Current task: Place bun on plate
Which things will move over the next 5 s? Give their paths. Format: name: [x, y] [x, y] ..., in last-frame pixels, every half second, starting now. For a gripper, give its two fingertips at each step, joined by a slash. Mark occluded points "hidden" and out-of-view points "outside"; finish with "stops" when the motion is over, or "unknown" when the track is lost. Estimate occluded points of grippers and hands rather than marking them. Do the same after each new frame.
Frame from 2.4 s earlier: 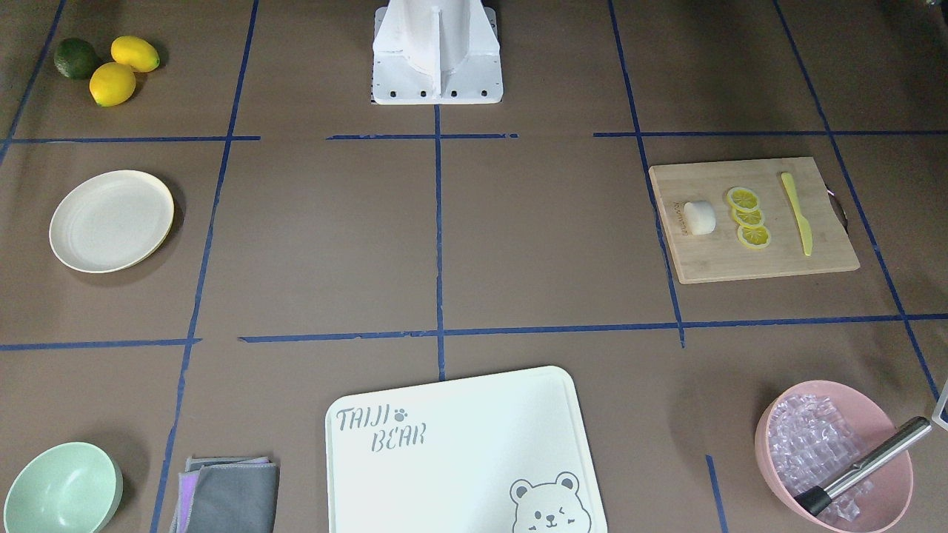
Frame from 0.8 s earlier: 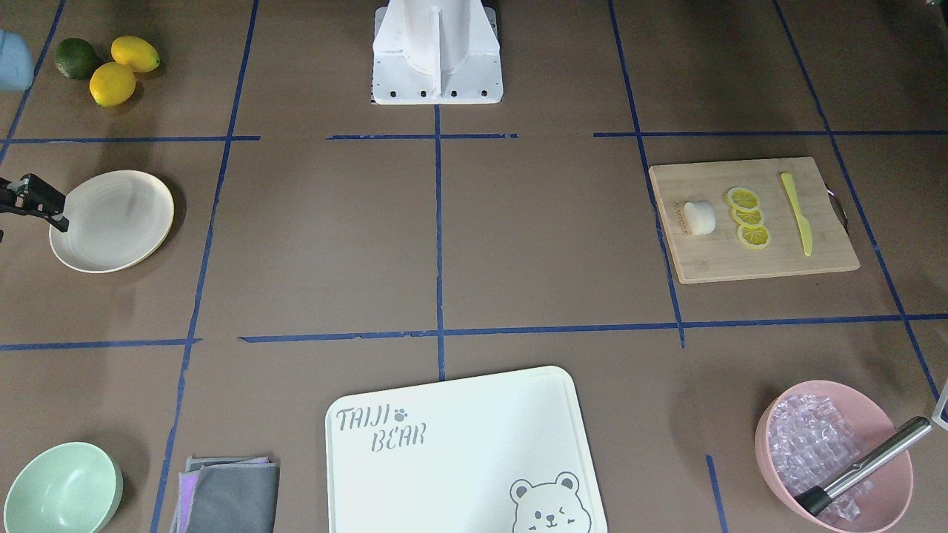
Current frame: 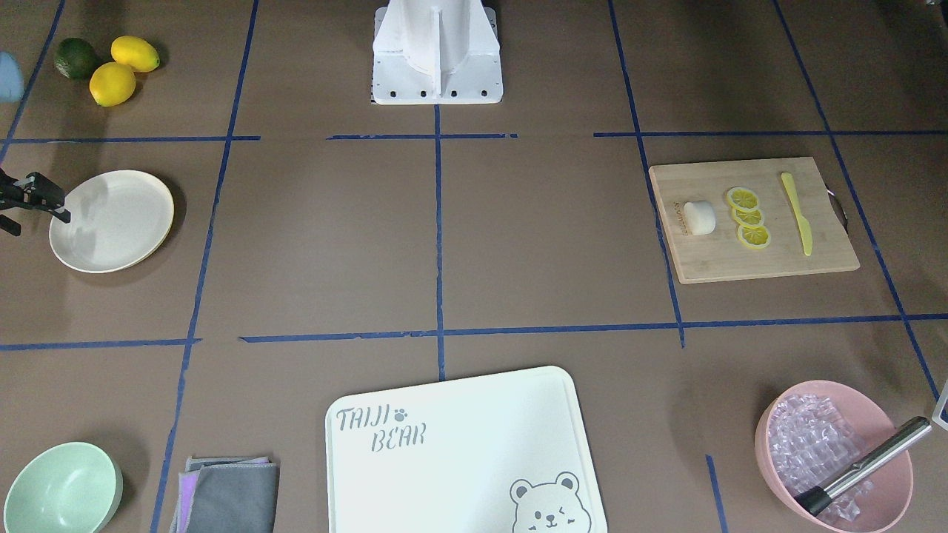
round white plate: [111, 221] [115, 212] [154, 208] [271, 217] [385, 225] [411, 226] [437, 226] [450, 227] stops
robot's left gripper: outside outside outside outside outside outside outside outside outside outside outside/[891, 205]
robot's right gripper: [69, 221]/[23, 232] [70, 217]/[47, 224] [77, 218]/[75, 219] [175, 225]/[173, 226] [331, 228]/[329, 229] [397, 225]/[395, 226] [395, 223]/[362, 225] [268, 247]/[204, 255] [36, 251]/outside outside outside

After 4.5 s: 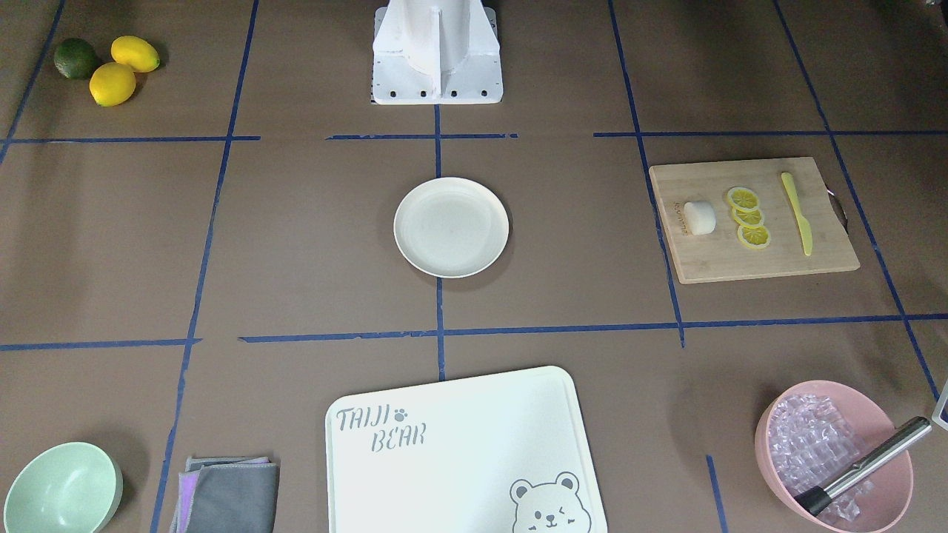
small white bun: [699, 218] [699, 218] [699, 218] [699, 218] [699, 218] [698, 219] [639, 216] [544, 212] [457, 208] [447, 212] [437, 217]
robot's left gripper: outside [943, 218]/[884, 205] [816, 217]/[765, 214] [752, 215]/[704, 215] [729, 212]/[682, 211] [709, 217]/[687, 217] [673, 219]/[666, 219] [567, 213]/[557, 214] [458, 206]/[446, 207] [446, 217]/[426, 217] [473, 216]/[423, 217]

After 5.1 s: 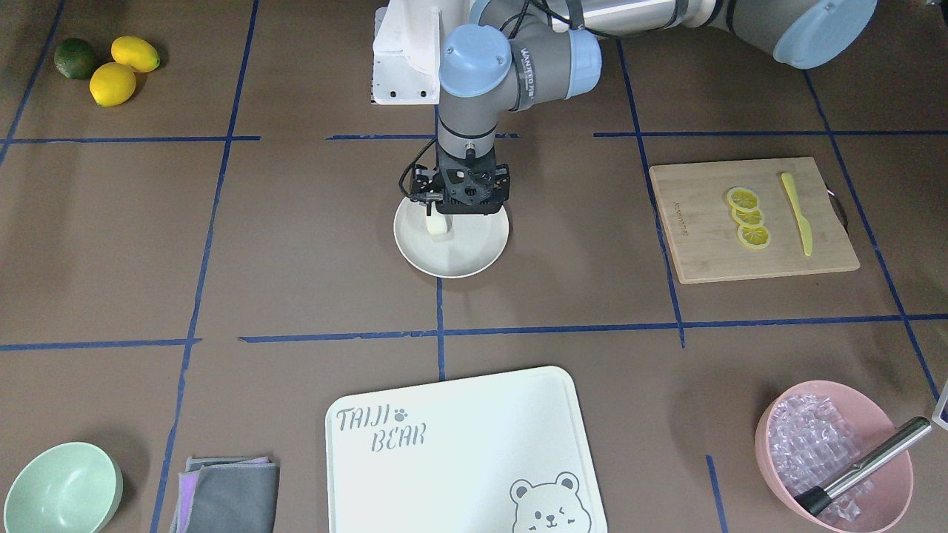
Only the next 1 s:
robot's left gripper: [483, 214]/[431, 215] [620, 226]/[564, 216] [875, 237]/[813, 220]

